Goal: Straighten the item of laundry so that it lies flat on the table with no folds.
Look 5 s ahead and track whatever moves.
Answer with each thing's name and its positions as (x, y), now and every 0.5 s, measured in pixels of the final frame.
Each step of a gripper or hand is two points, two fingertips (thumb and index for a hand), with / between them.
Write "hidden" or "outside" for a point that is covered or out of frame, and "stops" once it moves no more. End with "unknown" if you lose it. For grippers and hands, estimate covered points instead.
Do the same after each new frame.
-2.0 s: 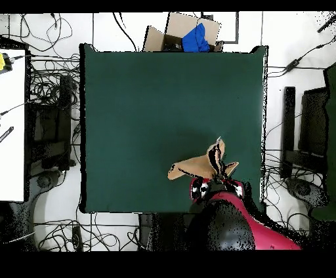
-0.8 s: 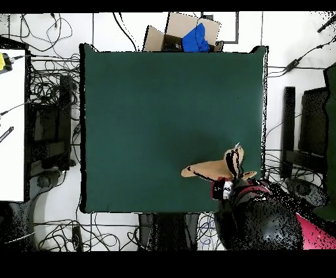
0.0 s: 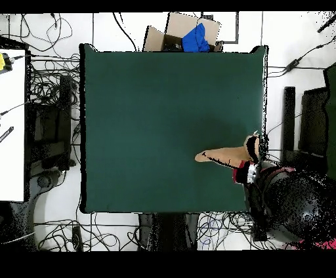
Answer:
tan towel: (239, 155) (231, 151) (218, 150) (211, 143) (207, 139) (193, 130) (165, 133) (156, 131) (153, 133) (149, 136) (142, 137)
gripper: (256, 164)/(256, 164) (248, 160)/(248, 160) (235, 154)/(235, 154) (230, 147)/(230, 147) (217, 141)/(217, 141) (189, 135)/(189, 135) (160, 136)/(160, 136) (147, 137)/(147, 137) (146, 139)/(146, 139) (132, 141)/(132, 141) (112, 146)/(112, 146)

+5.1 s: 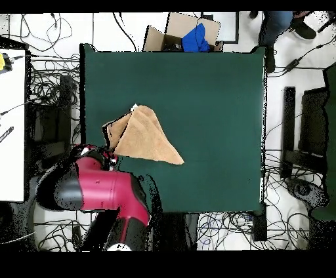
tan towel: (140, 137) (133, 141) (131, 142) stops
human hand: (294, 16)/(298, 17) (308, 28)/(310, 33) (316, 33)/(317, 38) (316, 36)/(319, 40) (317, 39)/(320, 42) (317, 40)/(321, 44) outside outside outside outside (325, 39)/(321, 45)
gripper: (108, 148)/(108, 148) (95, 159)/(95, 159) (97, 160)/(103, 163) (99, 161)/(109, 167) (107, 159)/(117, 166) (117, 150)/(126, 158) (122, 146)/(130, 153) (121, 147)/(129, 154) (119, 141)/(127, 148) (111, 133)/(119, 140) (106, 127)/(114, 134)

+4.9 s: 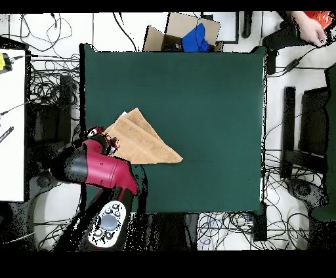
gripper: (107, 129)/(115, 136) (109, 124)/(117, 131) (115, 122)/(122, 129) (116, 122)/(123, 129) (114, 117)/(121, 124) (115, 114)/(122, 122) (116, 114)/(123, 121) (115, 114)/(122, 121) (114, 114)/(121, 121) (118, 117)/(118, 117) (119, 116)/(119, 116)

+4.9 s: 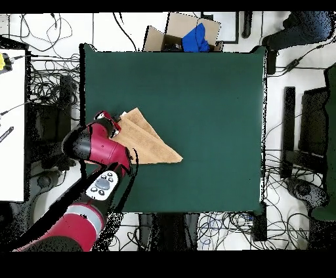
gripper: (119, 116)/(119, 116) (115, 112)/(122, 118) (117, 109)/(124, 116) (116, 110)/(123, 117) (117, 113)/(124, 120) (117, 114)/(123, 120) (120, 118)/(120, 118) (120, 117)/(120, 117) (115, 110)/(122, 117) (117, 111)/(124, 118) (120, 115)/(127, 121)

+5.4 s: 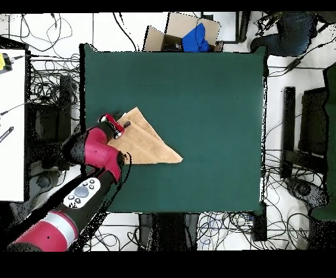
tan towel: (128, 142) (128, 141) (128, 140) (128, 140) (129, 140) (128, 140) (128, 141) (126, 142) (124, 144) (123, 146) (123, 148)
green bowl: hidden hidden hidden hidden hidden hidden hidden (319, 27) (314, 29) (313, 45) (306, 48)
human hand: outside outside outside outside outside outside outside (321, 23)/(332, 24) outside (309, 40)/(322, 39) (301, 46)/(313, 44)
gripper: (121, 114)/(128, 121) (124, 117)/(125, 118) (125, 116)/(126, 117) (126, 115)/(127, 116) (126, 118)/(127, 119) (122, 125)/(123, 126) (116, 133)/(117, 134) (109, 142)/(110, 143) (104, 151)/(105, 152) (103, 160)/(104, 161) (107, 169)/(108, 170)

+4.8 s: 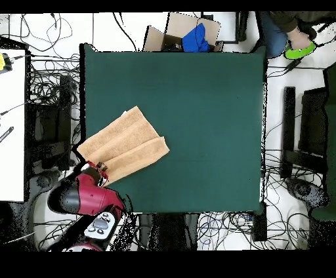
tan towel: (123, 147) (122, 148) (122, 149) (122, 150) (122, 151) (122, 152) (122, 155) (123, 160) (123, 163) stops
green bowl: (300, 50) (316, 46) (318, 26) hidden hidden hidden hidden hidden hidden hidden hidden
human hand: (295, 48)/(307, 46) (310, 44)/(323, 41) (310, 29)/(323, 23) outside outside outside outside outside outside outside outside
gripper: (103, 165)/(104, 166) (111, 176)/(112, 176) (114, 185)/(115, 186) (115, 189)/(116, 189) (116, 191)/(117, 192) (119, 195)/(120, 195) (126, 202)/(127, 203) (130, 208)/(132, 209) (130, 212)/(136, 215) (129, 208)/(137, 213) (129, 206)/(137, 211)

